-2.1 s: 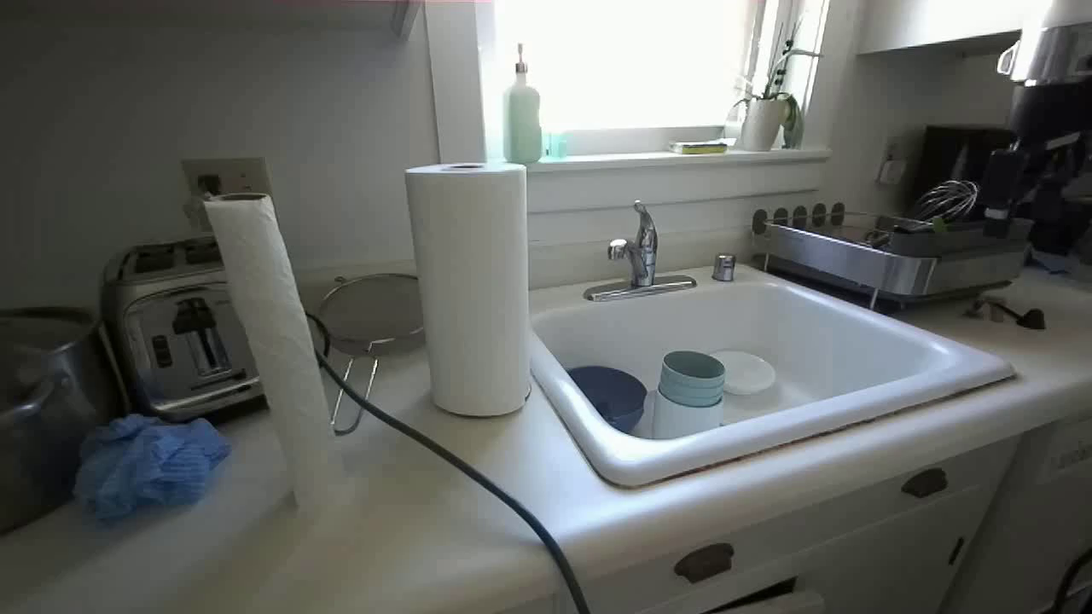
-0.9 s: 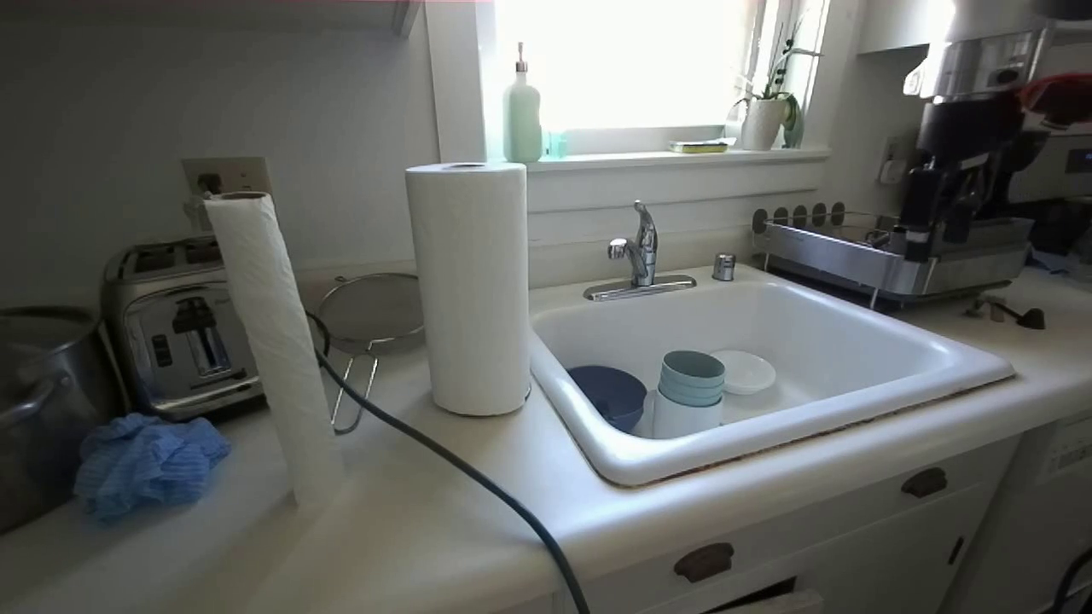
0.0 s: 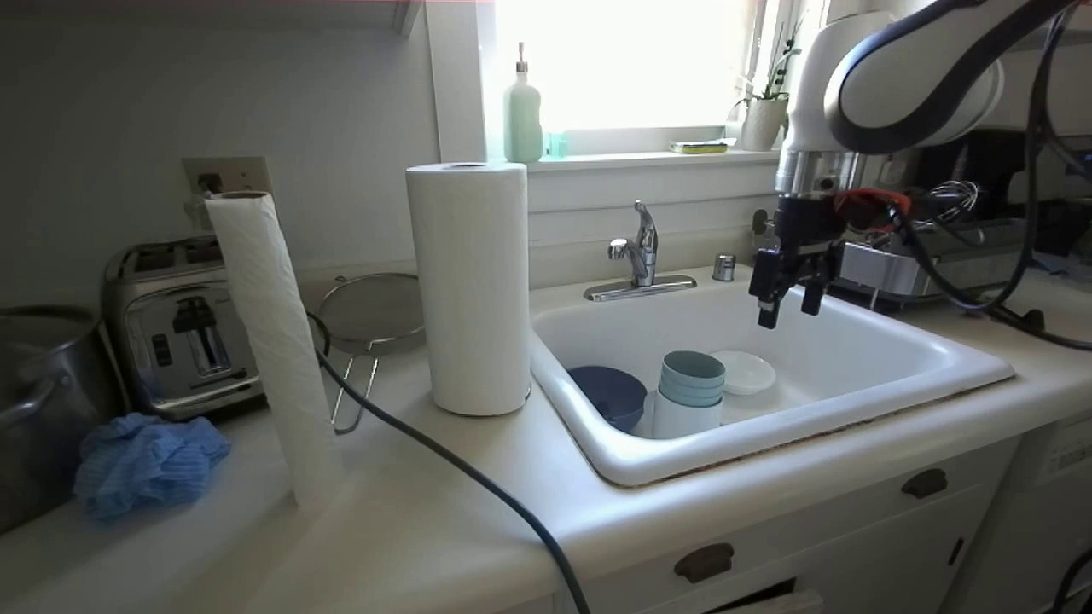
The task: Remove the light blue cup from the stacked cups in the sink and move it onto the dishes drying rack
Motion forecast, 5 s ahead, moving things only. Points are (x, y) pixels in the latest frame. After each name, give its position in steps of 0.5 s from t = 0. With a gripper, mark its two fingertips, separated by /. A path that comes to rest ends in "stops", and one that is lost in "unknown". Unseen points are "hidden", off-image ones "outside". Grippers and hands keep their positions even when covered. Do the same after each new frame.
light blue cup: (689, 392) (689, 392) (689, 392) (689, 392) (688, 387) (689, 363) (701, 332) (740, 296) (792, 237) (821, 190) (830, 180)
gripper: (809, 314)/(769, 327) (758, 336)/(715, 345) (737, 360)/(703, 367) (719, 368)/(707, 370) (712, 366)/(710, 366) (713, 336)/(711, 336) (721, 313)/(719, 314) (764, 263)/(762, 263) (827, 201)/(825, 201) (862, 162)/(859, 161) (872, 141)/(870, 141)

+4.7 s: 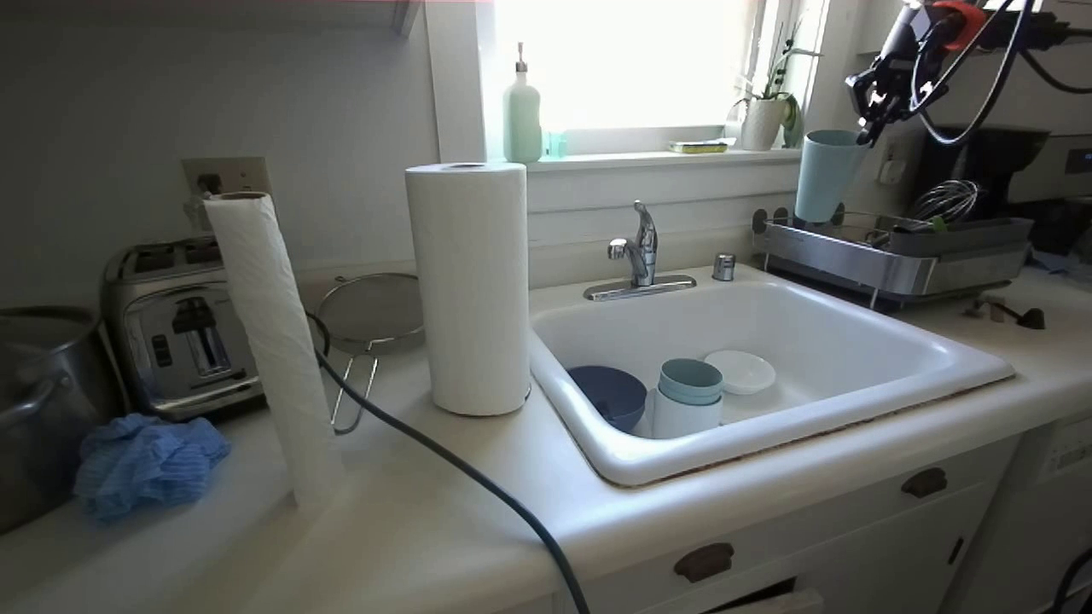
light blue cup: (828, 174) (832, 182) (836, 191) (833, 209) (822, 213) (812, 218) (804, 223) stops
gripper: (865, 147)/(863, 147) (872, 145)/(870, 145) (868, 168)/(865, 168) (864, 191)/(862, 191) (849, 192)/(847, 192) (828, 207)/(826, 207) (832, 211)/(816, 211) (838, 212)/(796, 211) (830, 200)/(780, 199) (811, 198)/(758, 202) (836, 190)/(782, 196)

